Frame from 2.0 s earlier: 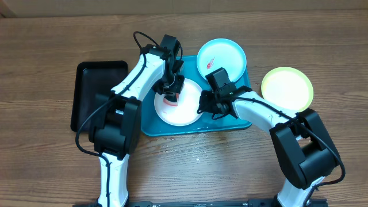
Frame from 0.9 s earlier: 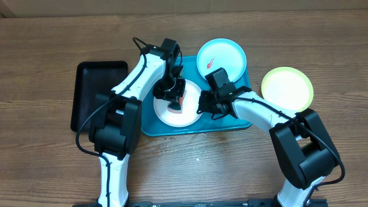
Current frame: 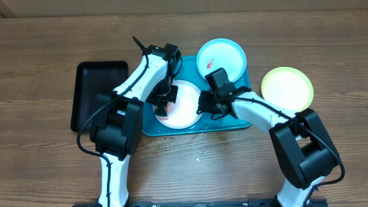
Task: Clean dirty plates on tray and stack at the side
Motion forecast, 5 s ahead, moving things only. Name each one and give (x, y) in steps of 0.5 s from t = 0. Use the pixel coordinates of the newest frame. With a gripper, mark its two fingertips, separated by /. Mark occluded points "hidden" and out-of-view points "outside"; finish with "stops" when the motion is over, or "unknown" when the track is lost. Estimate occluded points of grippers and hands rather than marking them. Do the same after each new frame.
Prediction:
white plate: (178, 104) (178, 102) (182, 103) (185, 104) (189, 94) (191, 86) (192, 78) (211, 75) (241, 73) (266, 77) (283, 87)
green and pink sponge: (163, 109) (175, 102) (163, 85) (151, 67) (148, 69) (149, 71) (150, 73) stops
robot's left gripper: (162, 108)/(162, 108) (176, 97)/(176, 97) (165, 78)/(166, 78) (152, 59)/(152, 59) (149, 67)/(149, 67) stops
robot's right gripper: (204, 105)/(204, 105) (204, 105)/(204, 105) (204, 105)/(204, 105) (210, 108)/(210, 108) (217, 92)/(217, 92) (221, 82)/(221, 82) (219, 81)/(219, 81) (231, 92)/(231, 92) (248, 86)/(248, 86) (306, 100)/(306, 100) (307, 101)/(312, 107)

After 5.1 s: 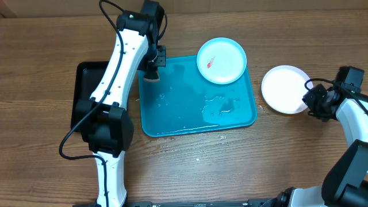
light blue plate: (222, 61) (222, 61) (222, 62) (212, 78) (193, 100) (192, 99) (190, 98) (189, 97) (188, 96) (186, 97) (183, 97)
green and pink sponge: (152, 74) (152, 74) (153, 74) (153, 73) (154, 73) (156, 73) (158, 73) (163, 79) (169, 89) (171, 95) (170, 98)
robot's left gripper: (152, 69)/(152, 69) (152, 68)/(152, 68) (153, 69)/(153, 69) (153, 69)/(153, 69) (154, 67)/(154, 67) (154, 67)/(154, 67) (155, 68)/(155, 68) (166, 78)/(166, 78) (171, 89)/(171, 89) (173, 89)/(174, 89) (170, 94)/(170, 94)
robot's right gripper: (305, 98)/(311, 106) (263, 71)/(272, 77) (237, 76)/(244, 79) (226, 92)/(227, 93) (211, 102)/(219, 103) (212, 92)/(216, 91) (215, 97)/(215, 97) (214, 99)/(214, 99) (213, 100)/(213, 100) (211, 101)/(211, 101) (208, 102)/(208, 102)

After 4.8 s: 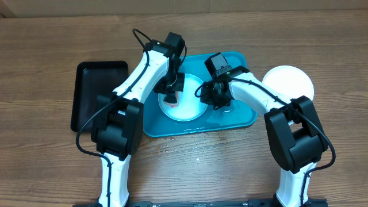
green and pink sponge: (171, 97) (169, 99) (170, 103) (182, 102) (171, 100) (169, 103) (177, 101) (169, 102) (167, 101) (173, 97) (178, 94)
robot's left gripper: (172, 94)/(172, 94) (170, 95)/(170, 95) (172, 101)/(172, 101) (184, 100)/(185, 100) (168, 95)/(168, 95) (168, 105)/(168, 105) (182, 93)/(183, 93) (163, 92)/(163, 92) (172, 104)/(172, 104) (186, 95)/(186, 95) (174, 89)/(174, 89)

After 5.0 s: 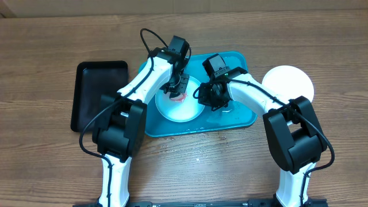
light blue plate: (181, 98) (180, 99) (180, 100) (182, 102) (191, 102) (208, 97) (215, 84) (214, 65) (212, 64) (210, 70) (232, 80)
green and pink sponge: (178, 94) (175, 96) (170, 98) (163, 87) (161, 75) stops
robot's left gripper: (174, 89)/(174, 89) (175, 90)/(175, 90) (168, 99)/(168, 99) (162, 75)/(162, 75) (159, 70)/(159, 70) stops
robot's right gripper: (206, 103)/(206, 103) (206, 103)/(206, 103) (206, 103)/(206, 103) (206, 103)/(206, 103) (221, 102)/(221, 102) (240, 97)/(240, 97) (241, 85)/(241, 85) (239, 78)/(239, 78) (237, 78)/(237, 78) (236, 83)/(236, 83) (250, 90)/(250, 90)

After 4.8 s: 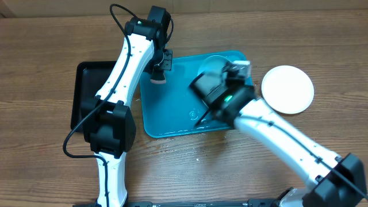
light blue plate: (219, 78) (259, 84) (295, 91) (286, 87) (288, 89) stops
green and pink sponge: (158, 76) (158, 76) (158, 76) (154, 76) (126, 58) (98, 71) (94, 89) (94, 101) stops
robot's left gripper: (159, 71)/(159, 71) (159, 71)/(159, 71) (159, 70)/(159, 70) (154, 70)/(154, 70) (124, 51)/(124, 51) (94, 68)/(94, 68) (89, 90)/(89, 90) (92, 99)/(95, 98) (67, 79)/(95, 68) (52, 54)/(86, 43) (53, 54)/(86, 43)
robot's right gripper: (246, 90)/(246, 90) (282, 89)/(282, 89) (313, 110)/(313, 110) (302, 104)/(303, 106) (302, 92)/(311, 102) (268, 84)/(280, 92) (247, 85)/(262, 92) (247, 86)/(263, 93) (249, 73)/(271, 81) (285, 54)/(322, 65) (301, 82)/(340, 88)

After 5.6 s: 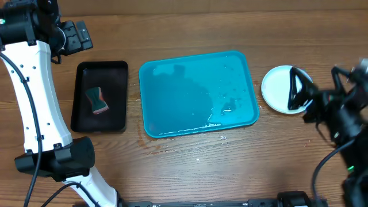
robot's left gripper: (53, 55)/(87, 43) (53, 55)/(87, 43) (53, 55)/(87, 43) (53, 55)/(87, 43) (56, 54)/(89, 42) (101, 48)/(141, 47) (73, 52)/(116, 52) (83, 87)/(121, 91) (95, 111)/(130, 114) (99, 121)/(131, 122) (99, 121)/(131, 122)
robot's right gripper: (291, 73)/(330, 71) (264, 113)/(295, 106) (259, 119)/(287, 113) stops

